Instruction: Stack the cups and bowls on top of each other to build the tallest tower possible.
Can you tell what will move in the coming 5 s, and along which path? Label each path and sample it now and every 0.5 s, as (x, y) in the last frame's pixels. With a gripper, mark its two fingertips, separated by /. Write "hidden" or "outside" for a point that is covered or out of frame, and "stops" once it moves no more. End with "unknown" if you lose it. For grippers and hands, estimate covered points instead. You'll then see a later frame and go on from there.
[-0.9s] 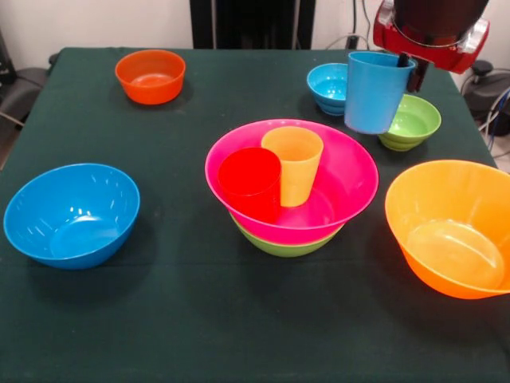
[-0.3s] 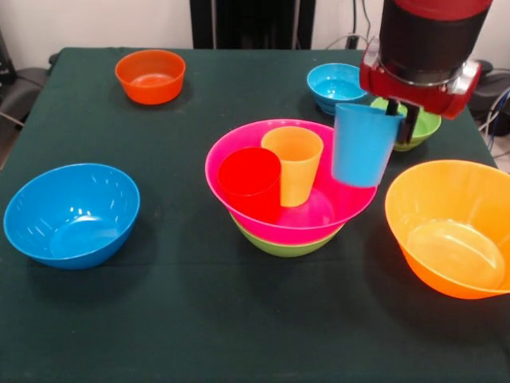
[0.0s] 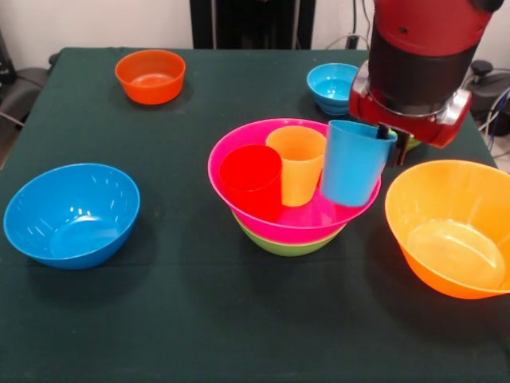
blue plastic cup: (355, 164) (338, 164) (330, 175) (319, 180) (308, 181) (308, 173) (321, 165) (318, 171) (306, 179) (309, 193) (310, 196)
gripper: (392, 161)/(392, 161) (372, 160)/(372, 160) (367, 176)/(367, 176) (358, 183)/(358, 183) (343, 184)/(343, 184) (343, 174)/(343, 174) (355, 162)/(355, 162) (358, 165)/(358, 165) (343, 172)/(343, 172) (358, 182)/(323, 172) (369, 184)/(333, 174)

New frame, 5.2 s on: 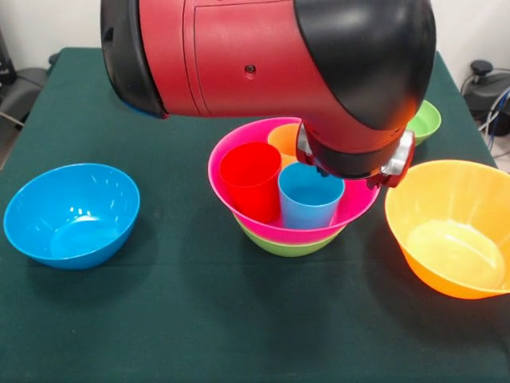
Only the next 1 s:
gripper: (370, 185)/(334, 176) (364, 220)/(325, 209) (359, 232)/(312, 219)

